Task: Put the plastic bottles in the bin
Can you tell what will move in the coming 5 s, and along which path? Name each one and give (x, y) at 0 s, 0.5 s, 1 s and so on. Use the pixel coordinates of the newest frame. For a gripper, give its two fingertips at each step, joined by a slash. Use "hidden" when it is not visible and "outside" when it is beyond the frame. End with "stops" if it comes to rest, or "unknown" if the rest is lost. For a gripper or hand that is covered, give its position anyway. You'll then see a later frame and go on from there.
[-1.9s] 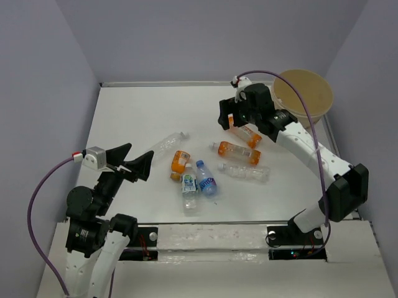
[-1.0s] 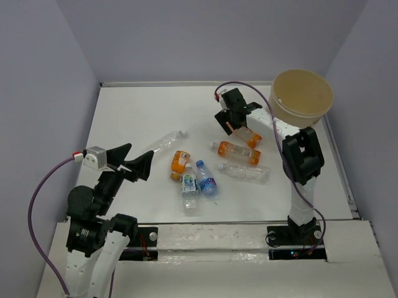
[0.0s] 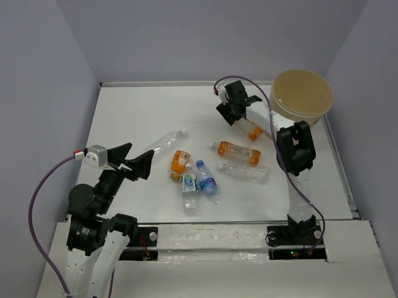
tall orange-label bottle: (246, 125) (277, 55) (294, 88) (294, 101) (292, 105) (292, 105) (292, 105) (291, 105) (290, 106) stops
tall orange-label bottle: (237, 152) (237, 152) (237, 152) (237, 152) (237, 152) (238, 152) (238, 147) (284, 85) (302, 78) (299, 99) (299, 99)
right gripper: (231, 125)/(241, 119) (264, 62)/(285, 61) (286, 70)/(325, 67) (250, 106)/(274, 104) (226, 153)/(241, 146) (224, 159)/(236, 149) (225, 151)/(234, 142) (269, 89)/(288, 88) (293, 69)/(313, 73) (291, 73)/(308, 83) (234, 150)/(248, 146)

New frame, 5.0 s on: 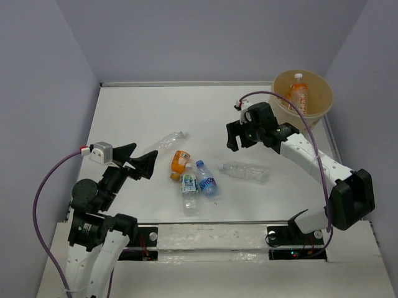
clear bottle with blue-white cap: (244, 171) (244, 171) (247, 174) (245, 147) (300, 66) (296, 84) (285, 106) hidden (285, 110) stops
small blue-label bottle: (206, 179) (206, 179) (206, 179) (206, 179) (206, 179) (206, 179) (206, 179) (206, 179) (206, 179) (208, 177) (215, 158)
right gripper: (233, 151)/(248, 147) (232, 173)/(247, 163) (231, 178)/(243, 166) (230, 148)/(243, 140) (285, 68)/(306, 70) (285, 81)/(303, 83) (277, 85)/(295, 91) (238, 117)/(253, 119) (208, 170)/(222, 167) (207, 186)/(220, 182) (215, 174)/(227, 170)

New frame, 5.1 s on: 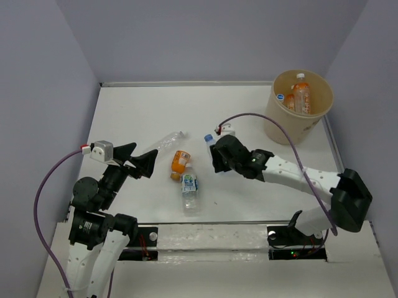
small blue-label bottle: (216, 155) (303, 66) (293, 104) (293, 105) (293, 105) (293, 105) (293, 105) hidden hidden (299, 108) (299, 108)
clear bottle with green-blue label: (190, 188) (190, 188) (190, 188) (190, 188) (190, 188) (189, 188) (210, 168) (281, 77) (293, 84) (292, 91) (291, 94)
right gripper: (216, 172)/(228, 168) (285, 89)/(305, 91) (280, 95)/(299, 97) (224, 151)/(240, 150) (189, 187)/(206, 183) (178, 194)/(197, 189) (204, 173)/(218, 173) (272, 82)/(289, 87) (286, 83)/(303, 86) (249, 106)/(264, 109) (197, 156)/(212, 156)

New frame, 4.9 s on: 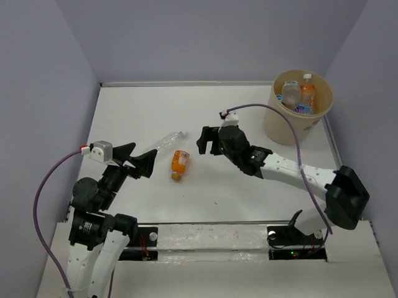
short orange juice bottle: (179, 165) (183, 162) (199, 153) (245, 101) hidden (303, 102) (302, 104) (301, 105) (301, 105) (301, 105) hidden
clear unlabelled bottle: (165, 145) (165, 145) (165, 145) (165, 145) (165, 145) (165, 145) (165, 145) (165, 145) (168, 151) (185, 153) (279, 82)
right gripper: (201, 153)/(216, 154) (182, 166)/(196, 166) (196, 159)/(209, 159) (252, 103)/(268, 109) (302, 82)/(334, 89) (287, 96)/(323, 107) (214, 133)/(234, 137) (173, 142)/(185, 146) (165, 141)/(177, 146) (178, 142)/(191, 146) (271, 77)/(285, 84)

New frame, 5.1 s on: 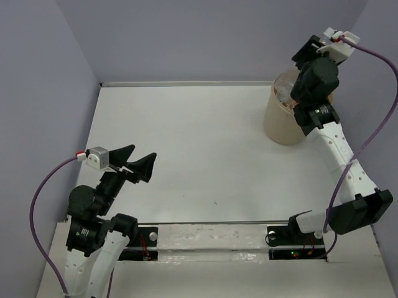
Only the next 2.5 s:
clear bottle with green-blue label: (286, 92) (286, 92) (285, 91) (283, 84) stops
clear unlabelled bottle: (302, 63) (325, 67) (324, 81) (318, 89) stops
right gripper: (294, 60)/(309, 68) (314, 60)/(339, 78) (312, 73)/(330, 85) (307, 85)/(324, 92) (295, 82)/(323, 99) (292, 89)/(294, 114)

